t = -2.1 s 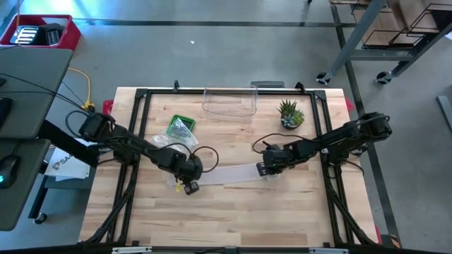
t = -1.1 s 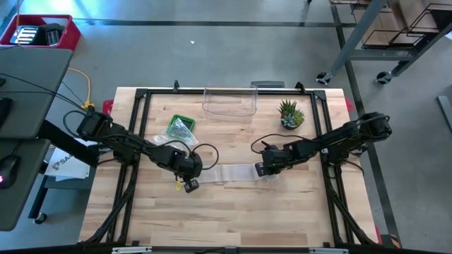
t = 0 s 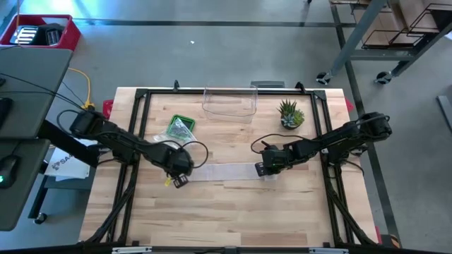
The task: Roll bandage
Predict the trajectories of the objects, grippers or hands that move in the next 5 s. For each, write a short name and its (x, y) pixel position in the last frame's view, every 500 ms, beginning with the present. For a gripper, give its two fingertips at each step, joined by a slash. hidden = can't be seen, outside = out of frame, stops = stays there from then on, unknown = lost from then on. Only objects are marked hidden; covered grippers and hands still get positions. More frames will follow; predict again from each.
white bandage: (223, 171) (223, 171) (223, 171) (223, 171) (223, 171) (221, 172) (218, 172) (215, 172) stops
robot's left gripper: (178, 171)/(178, 171) (192, 164)/(192, 164) (224, 162)/(224, 162) (244, 169)/(244, 169) (252, 170)/(252, 170) (250, 169)/(250, 169) (248, 170)/(248, 170) (245, 170)/(245, 170) (236, 168)/(236, 168) (235, 169)/(235, 169) (236, 172)/(236, 172)
robot's right gripper: (263, 172)/(263, 172) (260, 173)/(260, 173) (276, 162)/(276, 162) (288, 171)/(288, 171) (280, 169)/(280, 169) (273, 171)/(273, 171) (269, 172)/(269, 172) (261, 169)/(261, 169) (264, 171)/(264, 171) (263, 173)/(268, 173) (256, 174)/(263, 176)

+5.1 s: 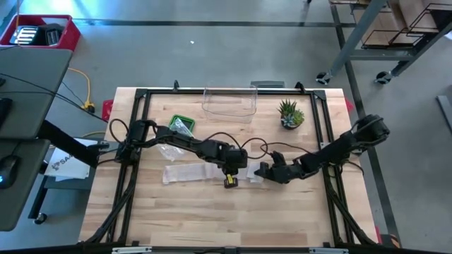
white bandage: (213, 171) (213, 171) (213, 172) (217, 174) (226, 177) (228, 175) stops
robot's left gripper: (237, 172)/(237, 172) (236, 171)/(236, 171) (226, 165)/(226, 165) (220, 163)/(220, 163) (233, 167)/(233, 167) (232, 169)/(232, 169) (232, 170)/(232, 170) (232, 170)/(232, 170) (232, 170)/(232, 170) (235, 169)/(235, 169) (244, 158)/(244, 158)
robot's right gripper: (254, 173)/(261, 175) (255, 172)/(258, 173) (255, 172)/(256, 173) (263, 176)/(263, 176) (273, 177)/(273, 177) (273, 173)/(273, 173) (268, 169)/(268, 169) (261, 166)/(261, 166) (251, 168)/(256, 165) (275, 157)/(281, 154) (273, 163)/(277, 163)

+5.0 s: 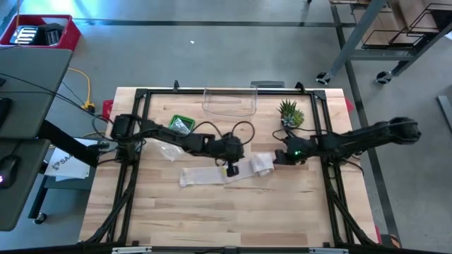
white bandage: (227, 172) (227, 172) (227, 172) (226, 172) (226, 171) (223, 171) (220, 173) (217, 174) stops
robot's left gripper: (244, 158)/(244, 158) (251, 166)/(251, 166) (247, 167)/(247, 167) (245, 167)/(245, 167) (237, 158)/(237, 158) (214, 154)/(214, 154) (218, 153)/(218, 153) (218, 154)/(218, 154) (215, 156)/(215, 156) (201, 178)/(201, 178) (203, 172)/(203, 172)
robot's right gripper: (273, 163)/(277, 163) (272, 161)/(276, 161) (266, 163)/(270, 164) (268, 163)/(268, 163) (266, 162)/(266, 162) (260, 160)/(260, 160) (245, 162)/(245, 162) (235, 167)/(236, 166) (243, 162)/(247, 159) (249, 166)/(251, 164) (232, 169)/(232, 169)

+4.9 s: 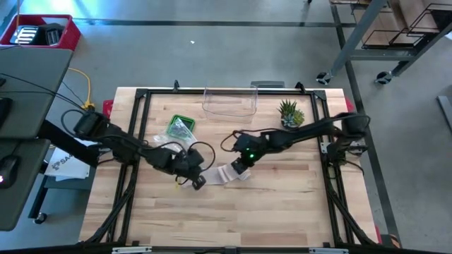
robot's left gripper: (202, 171)/(202, 171) (204, 174)/(204, 174) (191, 170)/(191, 170) (193, 170)/(193, 170) (196, 169)/(196, 169) (196, 169)/(196, 169) (196, 168)/(196, 168) (197, 169)/(197, 169) (207, 149)/(207, 149) (237, 145)/(237, 145) (239, 151)/(239, 151)
robot's right gripper: (234, 169)/(234, 169) (234, 170)/(234, 170) (243, 168)/(243, 168) (237, 157)/(237, 157) (252, 179)/(252, 179) (248, 180)/(248, 180) (244, 178)/(244, 178) (243, 180)/(243, 180) (247, 174)/(247, 174) (248, 171)/(248, 171) (247, 175)/(247, 175)

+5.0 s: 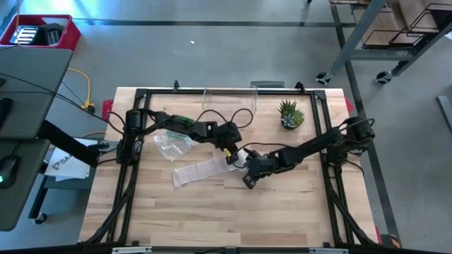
robot's left gripper: (239, 151)/(239, 151) (239, 153)/(239, 153) (239, 151)/(239, 151) (237, 144)/(237, 144) (234, 146)/(234, 146) (239, 151)/(239, 151) (240, 144)/(240, 144) (227, 141)/(227, 141) (203, 158)/(203, 158) (197, 167)/(197, 167) (197, 168)/(197, 168)
robot's right gripper: (247, 175)/(247, 175) (242, 169)/(242, 169) (242, 170)/(242, 170) (245, 172)/(245, 172) (245, 174)/(245, 174) (243, 167)/(243, 167) (242, 167)/(242, 167) (258, 160)/(258, 160) (251, 151)/(251, 151) (253, 161)/(253, 161) (246, 156)/(249, 154)

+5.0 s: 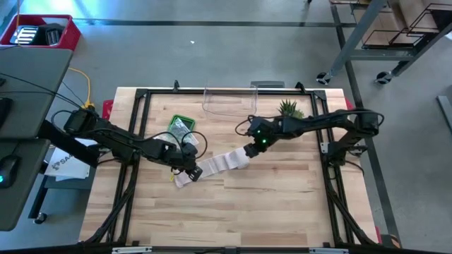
white bandage: (212, 166) (212, 166) (212, 166) (215, 165) (221, 167) (226, 169) (226, 169) (227, 169) (232, 169) stops
robot's left gripper: (197, 168)/(197, 168) (197, 168)/(197, 168) (198, 167)/(198, 167) (197, 163)/(197, 163) (205, 171)/(205, 171) (212, 173)/(212, 173) (212, 171)/(212, 171) (225, 167)/(225, 167) (242, 169)/(242, 169) (247, 171)/(247, 171) (247, 171)/(247, 171)
robot's right gripper: (246, 156)/(249, 154) (241, 159)/(247, 155) (238, 161)/(244, 158) (245, 161)/(246, 161) (256, 167)/(256, 166) (260, 166)/(260, 166) (256, 166)/(256, 166) (257, 165)/(257, 165) (266, 164)/(266, 164) (265, 167)/(265, 167) (262, 164)/(262, 164)

